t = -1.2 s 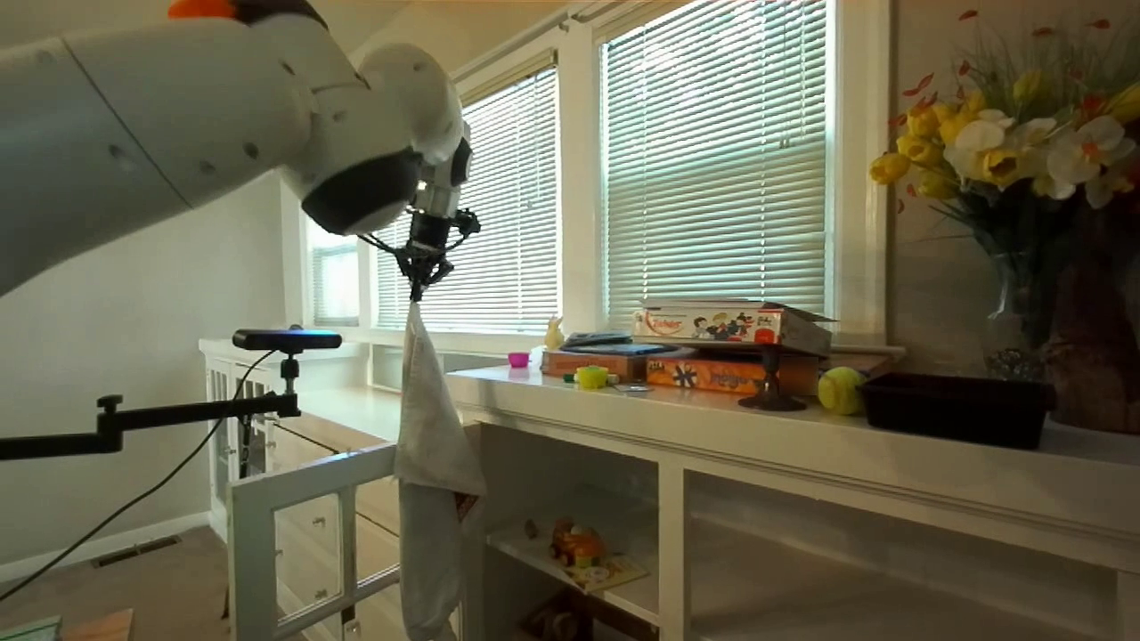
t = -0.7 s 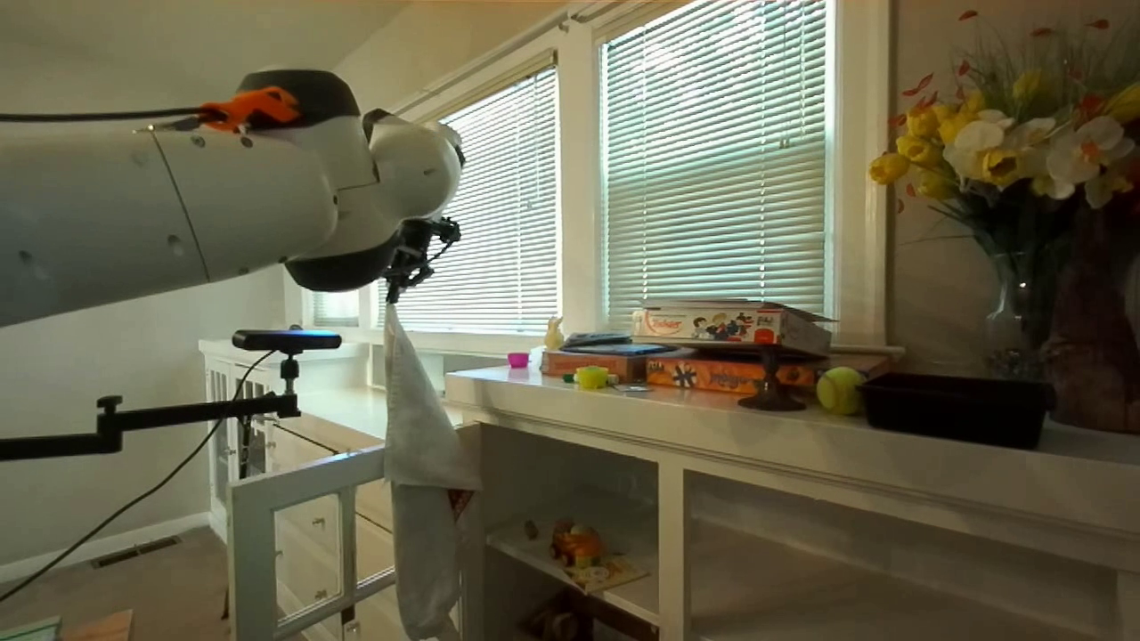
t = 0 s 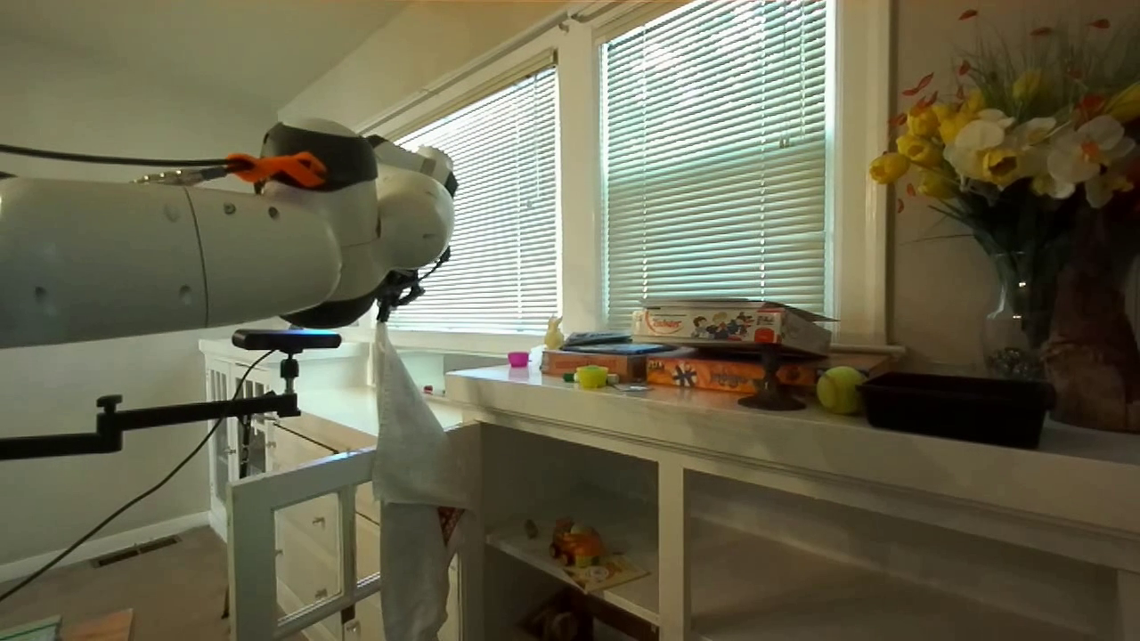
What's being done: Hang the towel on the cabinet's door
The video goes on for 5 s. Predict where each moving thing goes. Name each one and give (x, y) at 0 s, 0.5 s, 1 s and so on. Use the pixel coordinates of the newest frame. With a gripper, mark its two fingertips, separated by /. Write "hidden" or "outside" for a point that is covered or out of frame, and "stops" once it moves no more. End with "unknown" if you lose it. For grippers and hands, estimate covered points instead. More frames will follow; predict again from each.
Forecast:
white towel: (417, 490) (415, 492) (413, 481) (408, 456) (408, 440) (425, 438) (429, 452) (432, 467) (436, 490) (440, 515) (440, 516)
gripper: (383, 323)/(384, 324) (383, 333)/(385, 333) (377, 311)/(378, 311) (361, 289)/(363, 289) (375, 270)/(377, 270) (423, 268)/(425, 268) (419, 273)/(420, 273) (402, 291)/(404, 291) (390, 284)/(411, 287) (414, 269)/(445, 276) (449, 245)/(478, 252)

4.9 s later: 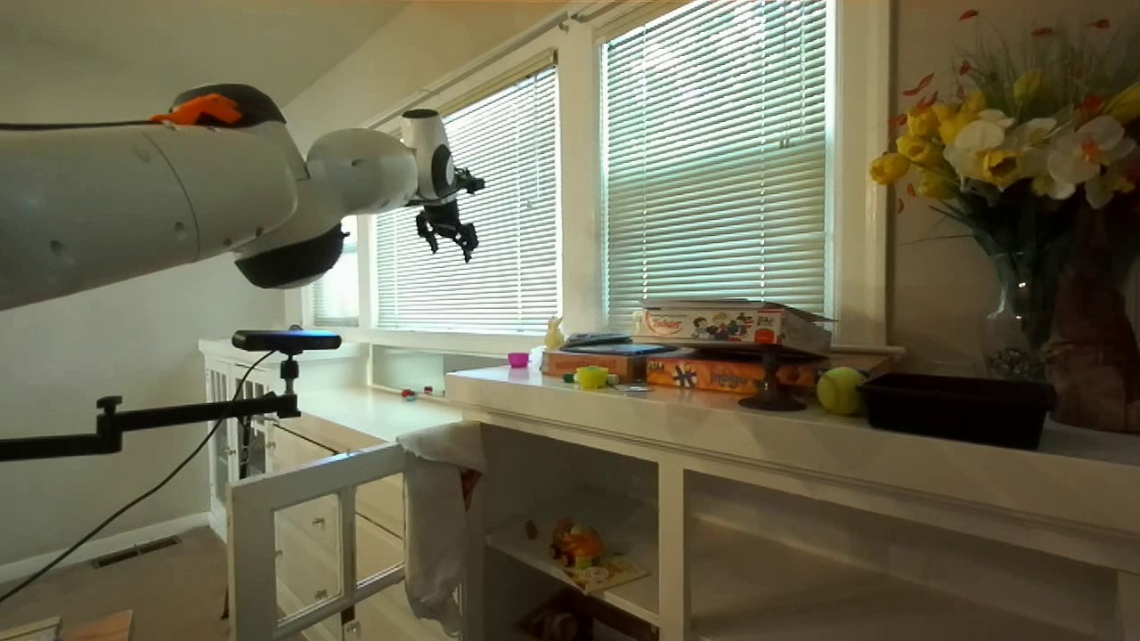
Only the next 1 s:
gripper: (438, 252)/(468, 261) (477, 227)/(504, 231) (509, 223)/(532, 224)

